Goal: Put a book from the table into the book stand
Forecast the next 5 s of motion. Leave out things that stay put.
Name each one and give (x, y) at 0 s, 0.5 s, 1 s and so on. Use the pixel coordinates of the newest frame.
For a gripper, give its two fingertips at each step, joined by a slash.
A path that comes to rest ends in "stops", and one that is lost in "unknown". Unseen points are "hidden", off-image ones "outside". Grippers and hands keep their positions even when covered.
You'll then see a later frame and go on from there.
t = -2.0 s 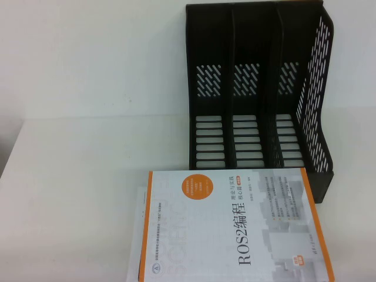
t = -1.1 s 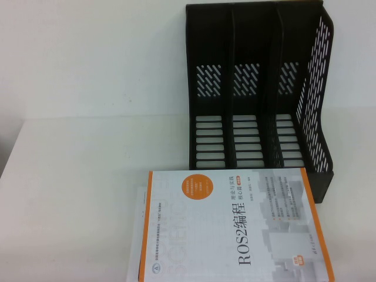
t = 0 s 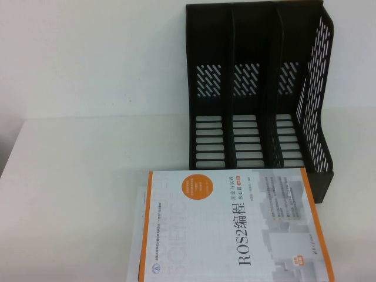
white and orange ROS2 book: (231, 227) (231, 227) (231, 227) (231, 227) (231, 227) (231, 227) (231, 227) (231, 227) (225, 227) (209, 227) (199, 227)
robot's left gripper: outside outside outside outside (18, 255)/(18, 255) (105, 255)/(105, 255) (116, 207)/(116, 207) (111, 200)/(111, 200) (104, 187)/(104, 187) (108, 181)/(109, 180) (99, 178)/(114, 163)
robot's right gripper: outside outside outside outside outside (367, 233)/(367, 233) (329, 228)/(329, 228) (322, 217)/(322, 217) (315, 214)/(316, 214) (298, 218)/(298, 218) (284, 220)/(284, 220)

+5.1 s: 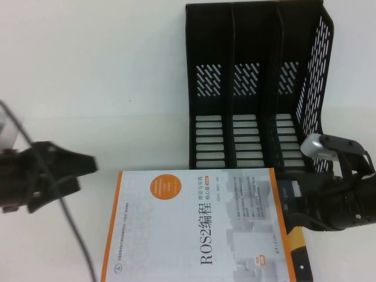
white and orange ROS2 book: (197, 227) (194, 227) (192, 227) (190, 227) (187, 226) (186, 226) (187, 226) (151, 222) (164, 221) (166, 221) (158, 221)
dark book with colourful robot cover: (223, 231) (223, 231) (223, 231) (223, 231) (223, 231) (223, 231) (223, 231) (188, 230) (202, 232) stops
white book with black lettering: hidden hidden hidden hidden hidden hidden hidden (191, 237) (199, 237) stops
robot's left gripper: (82, 182)/(96, 164) (78, 210)/(86, 189) (112, 226)/(125, 199) (114, 221)/(127, 194) (114, 231)/(127, 203) (139, 233)/(149, 208) (150, 232)/(158, 214) (112, 222)/(120, 205) (123, 218)/(133, 203) (126, 217)/(135, 203) (116, 220)/(124, 207)
robot's right gripper: (282, 218)/(282, 218) (278, 216)/(279, 216) (277, 215)/(277, 215) (275, 217)/(275, 217) (272, 216)/(272, 216) (272, 217)/(272, 217) (272, 218)/(273, 218) (273, 221)/(273, 221) (272, 221)/(272, 221) (260, 231)/(260, 231) (263, 236)/(263, 236)

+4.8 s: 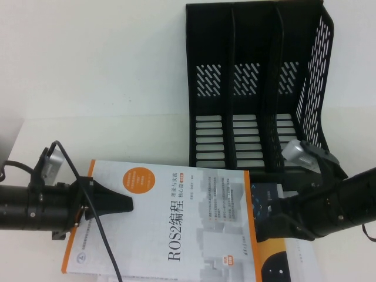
white and orange ROS2 book: (166, 221) (147, 221) (145, 219) (117, 140) (143, 90) (168, 39) (171, 48) (184, 64) (189, 83) (193, 98) (198, 98)
robot's left gripper: (123, 217)/(133, 203) (104, 207)/(105, 203) (101, 202)/(103, 198) (91, 105)/(94, 101) outside outside outside (167, 18)/(173, 15) (172, 39)/(178, 36) (176, 63)/(189, 59) outside
robot's right gripper: (262, 236)/(263, 236) (263, 236)/(264, 237) (271, 230)/(272, 230) (321, 195)/(321, 195) outside outside outside outside stops

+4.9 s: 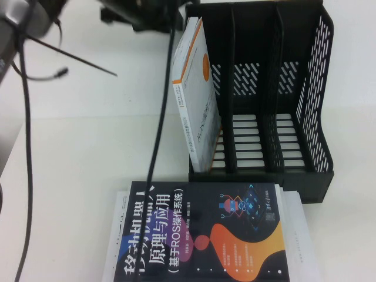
robot's left gripper: (172, 23)/(179, 20) outside outside (34, 130)/(34, 130) (44, 161)/(44, 161) outside outside outside outside stops

